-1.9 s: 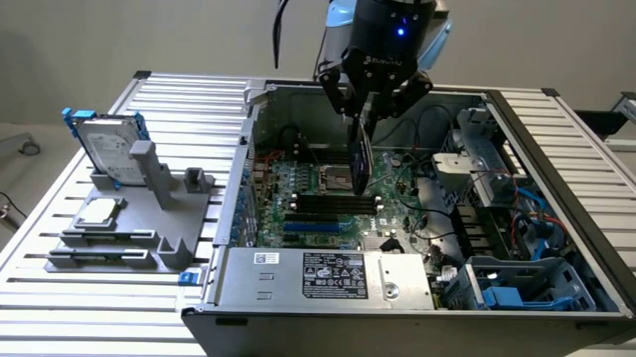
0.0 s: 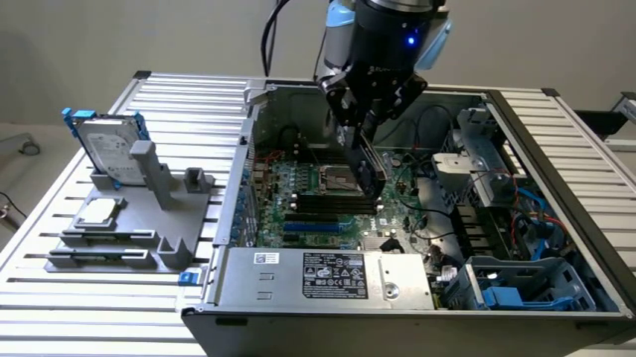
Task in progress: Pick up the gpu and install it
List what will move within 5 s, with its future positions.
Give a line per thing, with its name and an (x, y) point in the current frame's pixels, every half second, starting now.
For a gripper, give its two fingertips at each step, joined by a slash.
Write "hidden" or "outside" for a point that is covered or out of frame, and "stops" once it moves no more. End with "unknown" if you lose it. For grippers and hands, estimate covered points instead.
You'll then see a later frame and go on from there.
gripper: (362, 141)/(351, 143) (362, 144)/(351, 146) (362, 145)/(352, 148) (362, 146)/(352, 150) (361, 146)/(353, 151) (361, 146)/(354, 151) (361, 146)/(354, 152) stops

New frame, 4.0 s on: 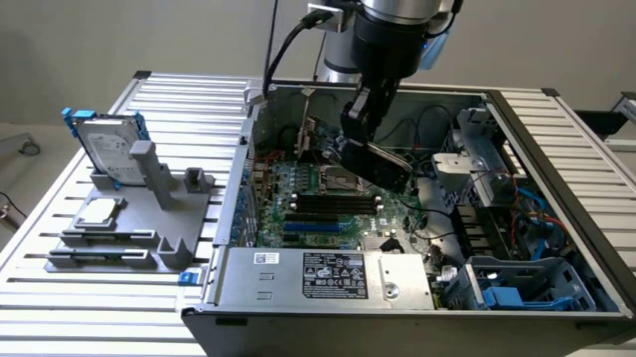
graphics card with black cooler: (356, 159) (355, 158) (355, 157) (355, 156) (356, 156) (359, 157) (364, 158) (364, 160) (352, 164) (340, 167) (334, 173)
gripper: (361, 147)/(356, 153) (361, 147)/(357, 154) (360, 148)/(357, 156) (359, 148)/(357, 156) (359, 148)/(358, 156) (362, 149)/(362, 158) (366, 150)/(366, 158) (365, 152)/(367, 160) (354, 155)/(355, 164) (342, 158)/(343, 167) (337, 164)/(337, 173)

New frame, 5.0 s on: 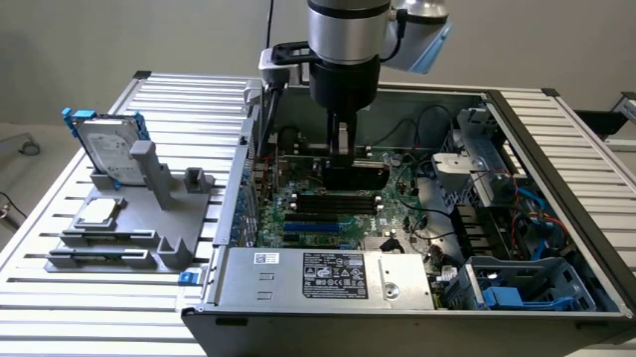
graphics card with black cooler: (334, 173) (331, 180) (328, 187) (324, 195) (320, 199) (318, 202) (317, 204) (315, 205) (314, 206) stops
gripper: (337, 164)/(337, 173) (335, 171)/(335, 180) (331, 179)/(332, 188) (328, 186)/(328, 195) (323, 193)/(324, 202) (322, 194)/(322, 203) (321, 195)/(321, 204) (320, 198)/(320, 207) stops

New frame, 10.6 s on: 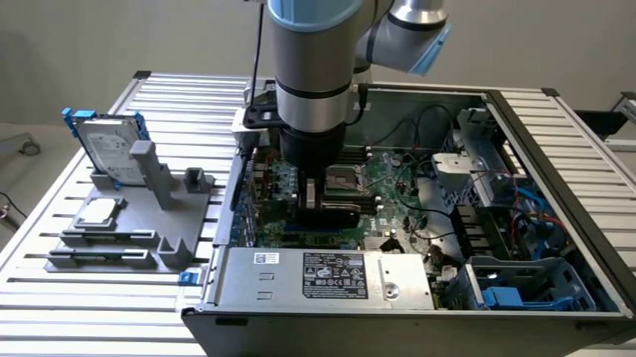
gripper: (310, 206)/(310, 215) (309, 206)/(309, 216) (308, 206)/(308, 216) (309, 206)/(308, 215) (309, 206)/(309, 215) (309, 206)/(309, 216) (309, 207)/(309, 216) (309, 207)/(309, 216) (309, 203)/(309, 217) (308, 196)/(308, 214) (308, 190)/(307, 207)

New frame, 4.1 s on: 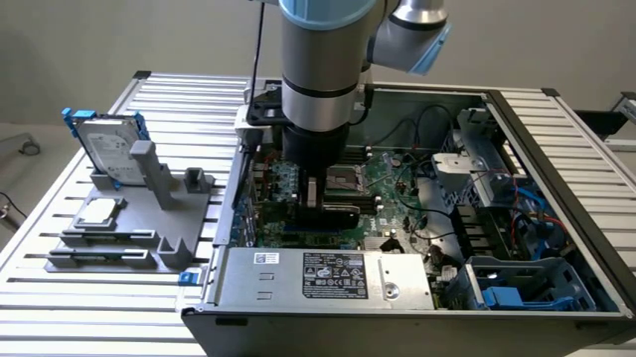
gripper: (309, 201)/(309, 218) (308, 195)/(308, 212) (307, 188)/(307, 206) (307, 190)/(307, 198) stops

